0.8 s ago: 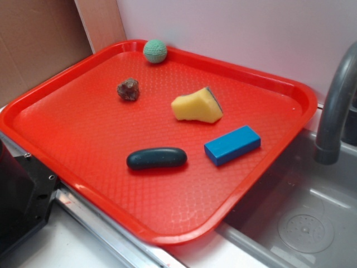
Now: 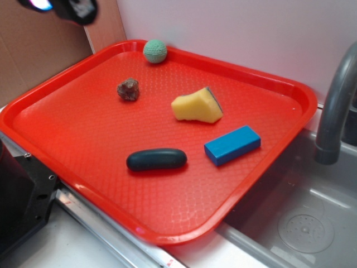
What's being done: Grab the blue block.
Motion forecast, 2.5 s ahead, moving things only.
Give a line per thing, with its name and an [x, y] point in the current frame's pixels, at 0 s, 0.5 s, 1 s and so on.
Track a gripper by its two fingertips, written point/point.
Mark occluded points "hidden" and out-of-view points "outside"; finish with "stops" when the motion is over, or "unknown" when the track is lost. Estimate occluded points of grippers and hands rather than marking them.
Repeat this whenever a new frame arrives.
blue rectangular block: [233, 145] [233, 145] [233, 145] [239, 143] [244, 142] [237, 145]
yellow sponge: [197, 107] [197, 107] [197, 107] [205, 106] [212, 107] [208, 107]
robot's right gripper: [61, 10]/[93, 19] [150, 58]/[175, 77] [201, 114]/[222, 139] [220, 138]/[238, 168] [229, 144]/[242, 169] [206, 122]/[222, 141]

